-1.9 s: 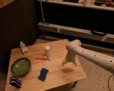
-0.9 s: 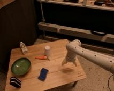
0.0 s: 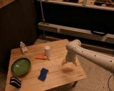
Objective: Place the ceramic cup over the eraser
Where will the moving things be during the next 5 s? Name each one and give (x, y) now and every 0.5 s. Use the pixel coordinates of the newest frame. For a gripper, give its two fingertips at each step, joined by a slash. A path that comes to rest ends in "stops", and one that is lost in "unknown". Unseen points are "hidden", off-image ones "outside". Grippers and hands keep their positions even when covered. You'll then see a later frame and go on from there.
robot's right gripper: (74, 65)/(62, 65) (74, 57)/(62, 55) (74, 52)/(62, 48) (74, 52)/(62, 48) (68, 50)/(55, 48) (58, 49)/(46, 47) (53, 48)/(40, 48) (51, 49)/(39, 49) (50, 48)/(38, 49) (50, 47)/(39, 48) (52, 48)/(41, 48)

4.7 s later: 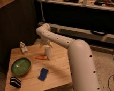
white cup: (48, 51) (48, 51) (48, 51) (48, 51) (49, 51) (45, 47) (40, 48) (35, 56) (33, 59) (28, 59) (22, 61)
robot's right gripper: (51, 47)/(40, 48) (52, 48)/(41, 48) (52, 50)/(43, 50) (49, 51)/(46, 51) (47, 51)/(47, 51) (44, 46)/(44, 46) (39, 47)/(38, 48) (35, 54)/(34, 55) (33, 58)/(32, 58) (32, 57)/(31, 58) (13, 57)/(12, 58)

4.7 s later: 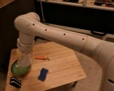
white cup: (25, 59) (20, 63) (16, 66) (12, 70) (10, 73) (9, 76) (10, 78) (11, 80) (11, 81) (12, 81) (12, 82)
robot's right gripper: (25, 57)/(24, 58) (9, 60)/(8, 61) (9, 65)/(8, 66) (10, 68)/(9, 69) (8, 71)/(7, 72) (8, 74)/(7, 75) (8, 76)/(8, 77) (9, 78)/(8, 79) (9, 79)/(9, 80) (10, 79)/(9, 80) (10, 80)/(9, 81)

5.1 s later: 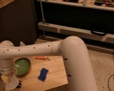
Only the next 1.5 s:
white cup: (12, 82) (13, 82) (15, 83) (17, 83)
robot's right gripper: (10, 80)/(9, 81) (14, 76)/(6, 86) (17, 73)/(5, 87) (18, 72)/(6, 86)

